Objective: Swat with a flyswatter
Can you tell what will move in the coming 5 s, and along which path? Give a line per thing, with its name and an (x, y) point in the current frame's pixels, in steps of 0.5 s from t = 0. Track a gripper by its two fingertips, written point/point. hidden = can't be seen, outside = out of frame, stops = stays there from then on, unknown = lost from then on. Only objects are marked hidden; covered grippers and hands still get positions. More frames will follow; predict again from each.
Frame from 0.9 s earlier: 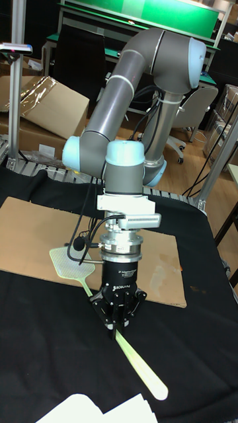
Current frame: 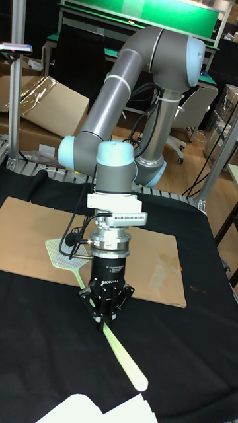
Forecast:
light green flyswatter: (95, 306) (90, 299) (86, 292) (93, 283) (108, 272) (109, 281) (111, 290) (112, 295) stops
black robot gripper: (100, 331)/(107, 329) (94, 322)/(101, 321) (88, 313)/(94, 314) (93, 304)/(99, 305) (105, 295)/(112, 296) (105, 300)/(118, 302) (106, 304)/(124, 307) (106, 306)/(126, 310) (104, 306)/(123, 310) (102, 305)/(120, 309) (100, 305)/(117, 309)

